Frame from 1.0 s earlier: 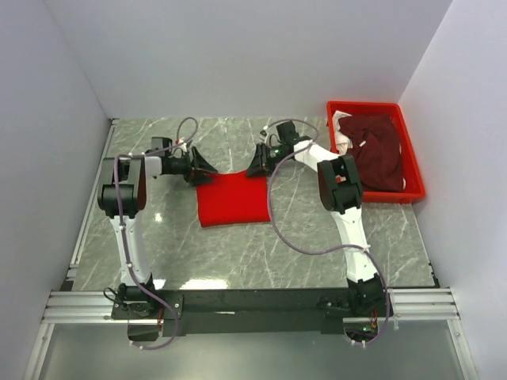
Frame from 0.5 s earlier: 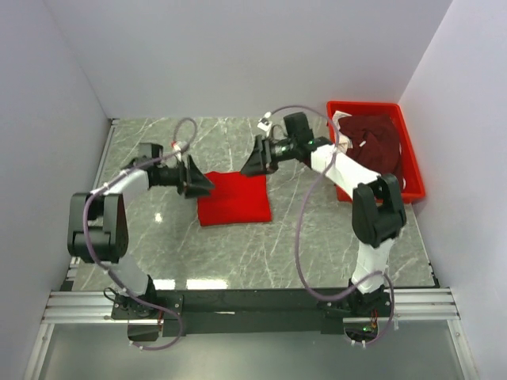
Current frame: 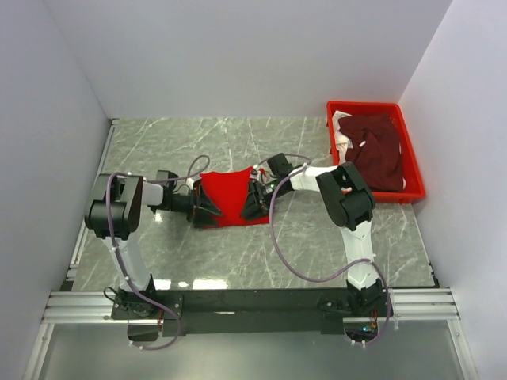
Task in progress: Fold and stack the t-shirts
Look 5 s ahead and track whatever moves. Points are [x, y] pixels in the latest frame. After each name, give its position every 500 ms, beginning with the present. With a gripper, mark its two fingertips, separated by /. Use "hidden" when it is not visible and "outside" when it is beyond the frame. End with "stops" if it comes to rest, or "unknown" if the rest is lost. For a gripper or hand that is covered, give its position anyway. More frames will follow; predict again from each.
folded red t-shirt: [233, 199] [233, 199] [233, 199] [236, 201] [291, 227] [325, 239] [352, 244] [371, 242] [379, 241] stops
robot's left gripper: [217, 225]/[222, 215] [206, 217]/[212, 208] [172, 176]/[189, 174] [159, 179]/[180, 181] [148, 172]/[170, 175] [148, 167]/[170, 171] [148, 164]/[170, 168] [149, 164]/[170, 168] [150, 166]/[171, 169] [149, 162]/[169, 162] [153, 201]/[174, 198]
robot's right gripper: [241, 217]/[247, 221] [255, 206]/[264, 208] [211, 194]/[225, 180] [227, 207]/[239, 192] [280, 234]/[293, 219] [316, 245]/[329, 230] [345, 251]/[356, 235] [369, 253]/[380, 237] [373, 237]/[385, 219] [316, 181]/[332, 164] [288, 200]/[305, 191]

